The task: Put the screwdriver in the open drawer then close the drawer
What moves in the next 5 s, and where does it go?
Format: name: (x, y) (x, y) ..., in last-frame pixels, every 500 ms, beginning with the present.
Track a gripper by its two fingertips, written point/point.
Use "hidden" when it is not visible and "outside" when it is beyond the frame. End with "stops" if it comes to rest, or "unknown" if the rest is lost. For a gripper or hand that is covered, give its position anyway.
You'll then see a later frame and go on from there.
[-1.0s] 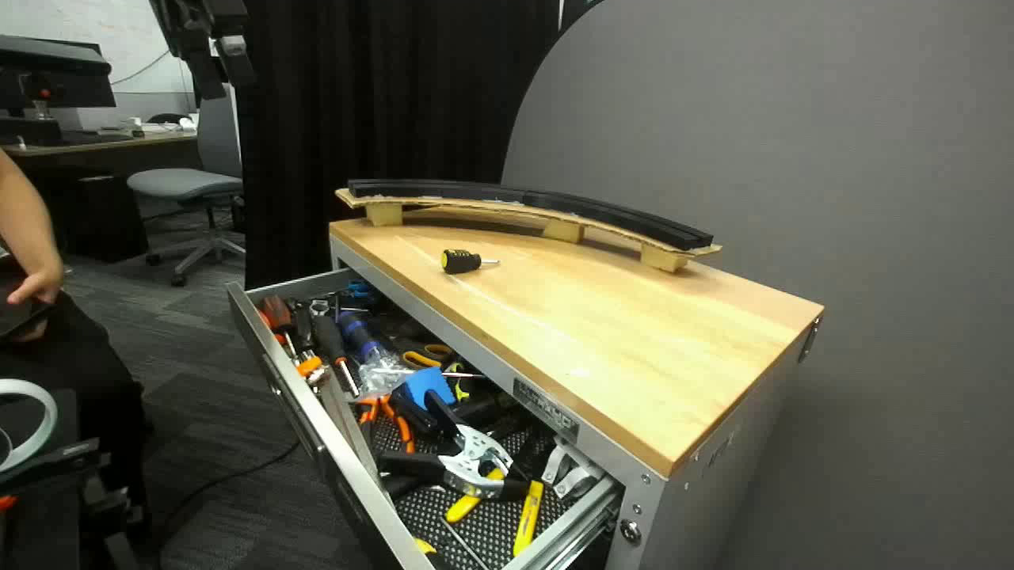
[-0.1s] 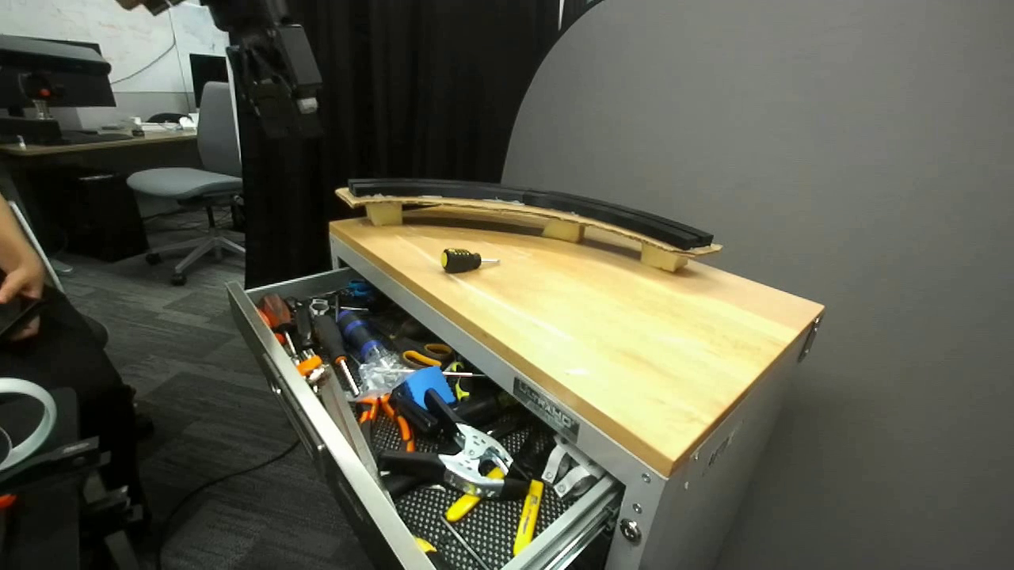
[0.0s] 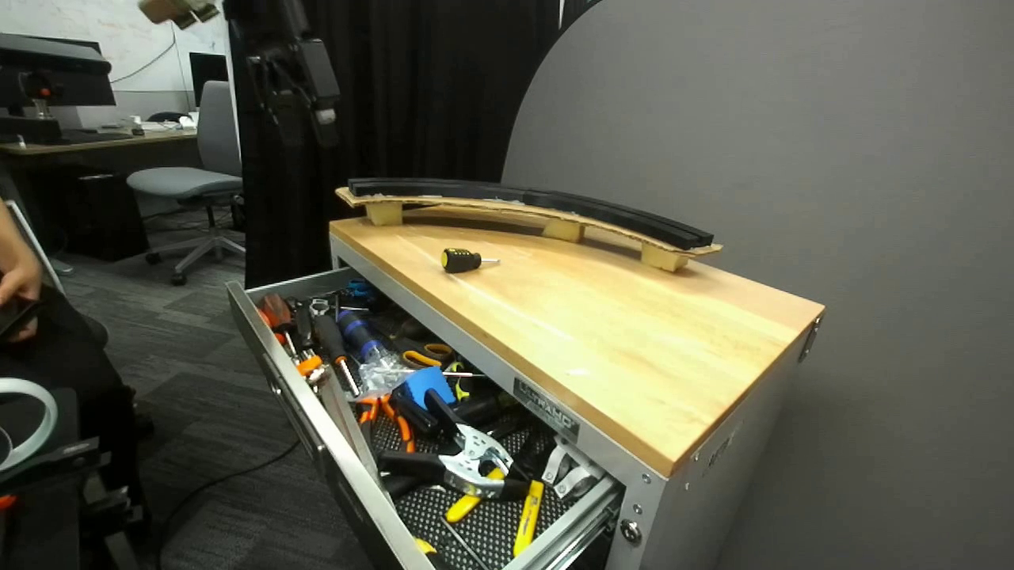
stubby black and yellow screwdriver: (466, 261) (466, 261) (466, 261) (466, 261) (424, 295) (379, 330) (341, 361) (341, 361) hidden hidden hidden
black-fronted metal tool drawer: (418, 421) (418, 421) (418, 421) (418, 421) (418, 421) (418, 421) (418, 421) (418, 421) (430, 420) (451, 418) (472, 416)
gripper: (330, 144)/(296, 145) (427, 199)/(395, 197) (473, 238)/(444, 235) (476, 264)/(458, 260) (450, 271)/(438, 267) (369, 297)/(358, 291) (308, 328)/(286, 310) (223, 397)/(202, 372) (253, 400)/(251, 393) (317, 358)/(317, 358) (364, 358)/(364, 358)

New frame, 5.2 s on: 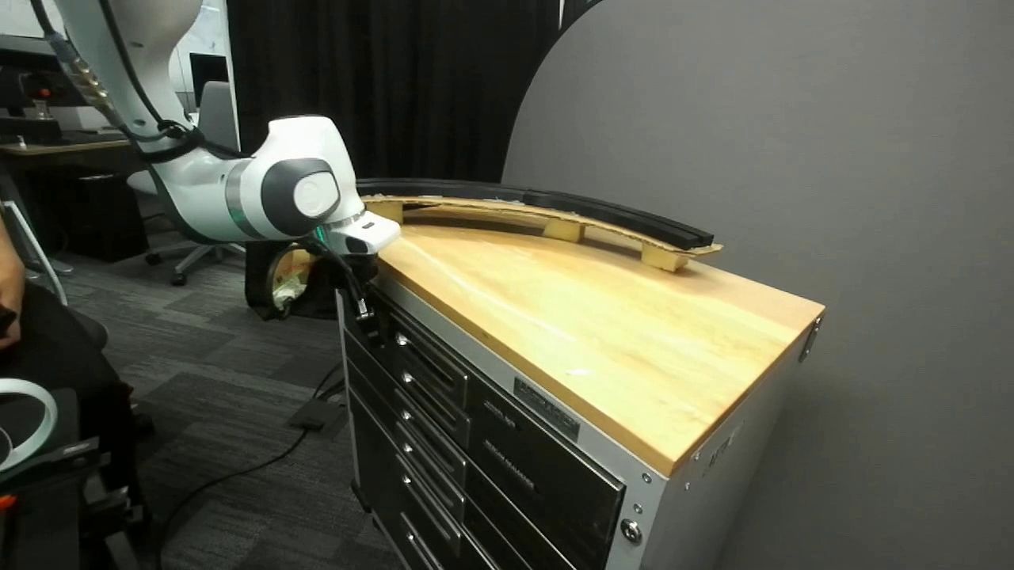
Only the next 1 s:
gripper: (376, 347)/(376, 347) (363, 327)/(354, 317) (326, 230)/(286, 223)

